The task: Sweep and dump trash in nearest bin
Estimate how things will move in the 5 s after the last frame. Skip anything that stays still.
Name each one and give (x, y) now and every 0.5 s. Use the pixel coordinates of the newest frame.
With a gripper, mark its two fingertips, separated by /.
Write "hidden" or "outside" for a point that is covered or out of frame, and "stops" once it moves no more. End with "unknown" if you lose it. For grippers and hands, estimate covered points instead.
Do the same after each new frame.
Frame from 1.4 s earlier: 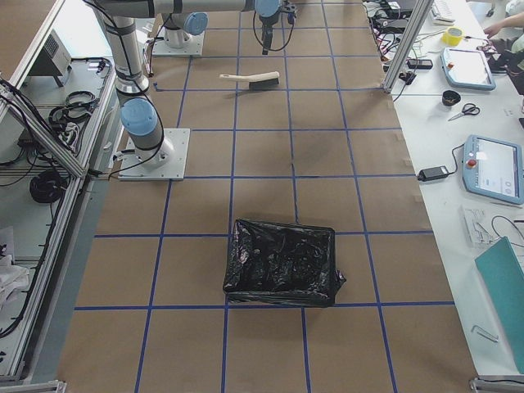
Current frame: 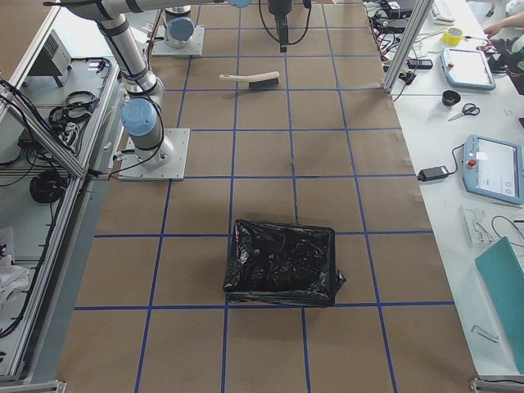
beige dustpan: hidden hidden (324, 37) (326, 45) (329, 60) (331, 73) (328, 77) (325, 81) (323, 84) stops
robot's left gripper: outside outside/(292, 2) (290, 20)/(289, 24) (294, 38)/(293, 42) (299, 54)/(299, 58) (300, 65)/(300, 69) (297, 69)/(298, 73) (294, 74)/(294, 77) (292, 75)/(292, 79) (292, 74)/(292, 80) (294, 64)/(293, 75)

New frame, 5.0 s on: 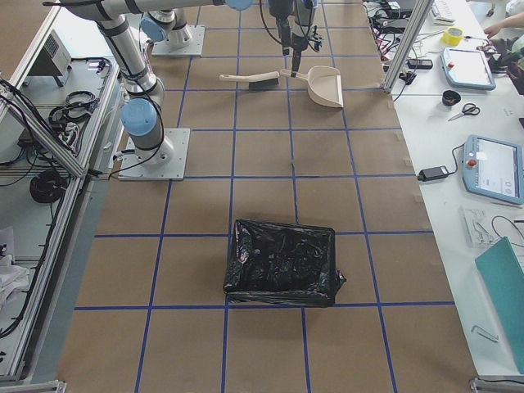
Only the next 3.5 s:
robot's left gripper: (293, 65)/(292, 76) (298, 48)/(297, 60) (293, 32)/(293, 44) (285, 3)/(285, 15) outside outside stops

